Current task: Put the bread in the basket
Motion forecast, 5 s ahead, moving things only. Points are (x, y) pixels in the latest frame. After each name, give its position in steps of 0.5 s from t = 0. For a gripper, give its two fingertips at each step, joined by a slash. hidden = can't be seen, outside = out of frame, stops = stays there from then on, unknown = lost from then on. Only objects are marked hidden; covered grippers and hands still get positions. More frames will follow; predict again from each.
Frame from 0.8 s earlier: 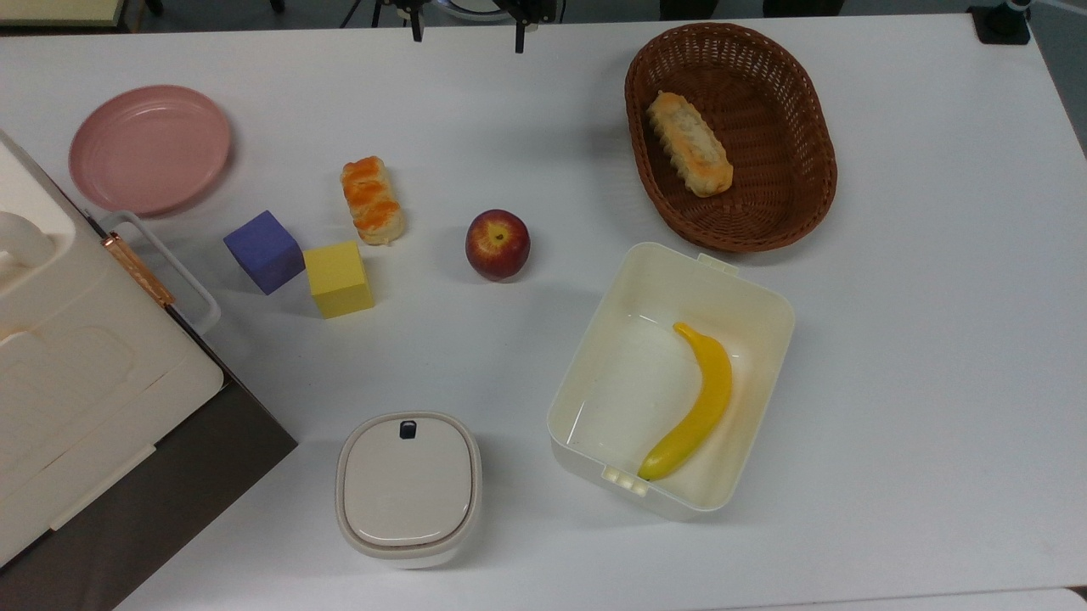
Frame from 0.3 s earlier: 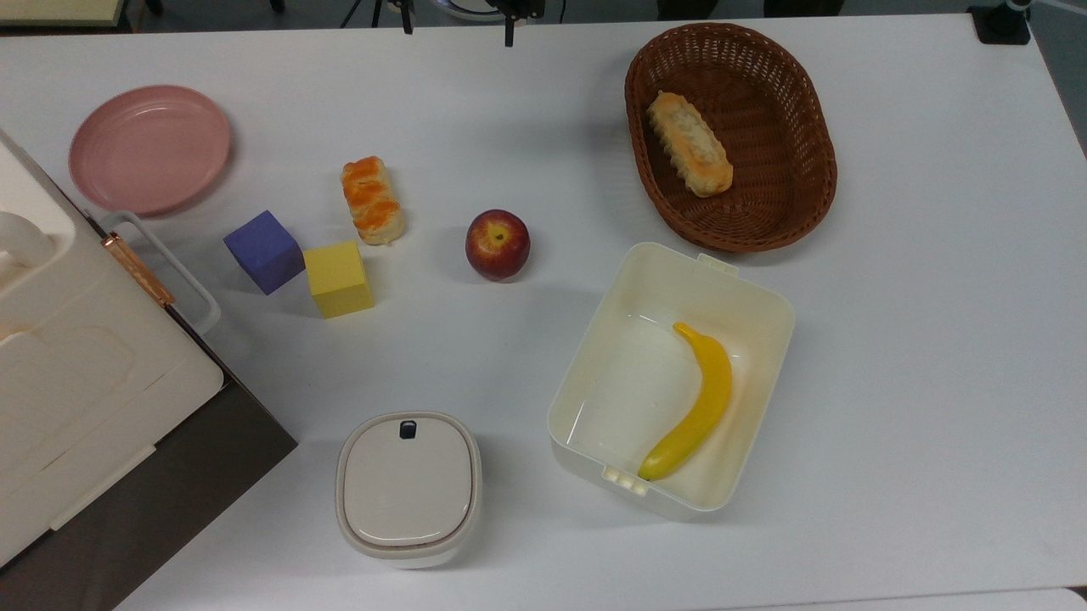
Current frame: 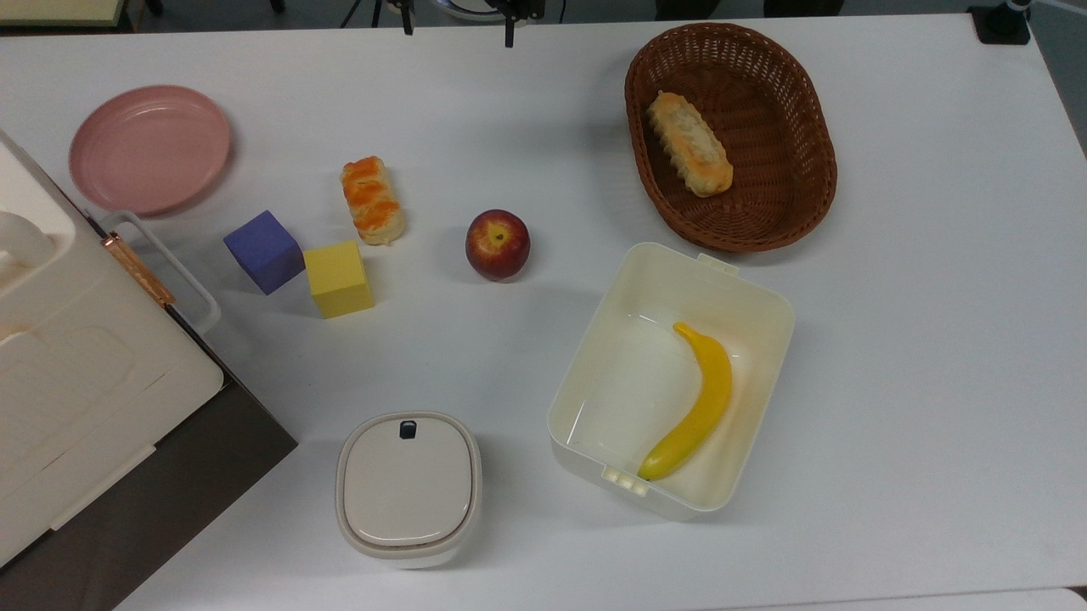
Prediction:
orange glazed bread: (372, 200) (372, 200) (372, 200) (372, 200) (372, 200) (372, 200) (369, 207) (400, 188) (505, 159) (639, 123) (668, 109)
gripper: (414, 25)/(504, 38) (408, 40)/(498, 53) (368, 62)/(456, 71) (311, 116)/(393, 125) (301, 138)/(379, 142) (312, 171)/(383, 172) (327, 194)/(383, 192) (357, 177)/(389, 175) (461, 133)/(495, 125) (608, 110)/(640, 101) (654, 94)/(714, 77)

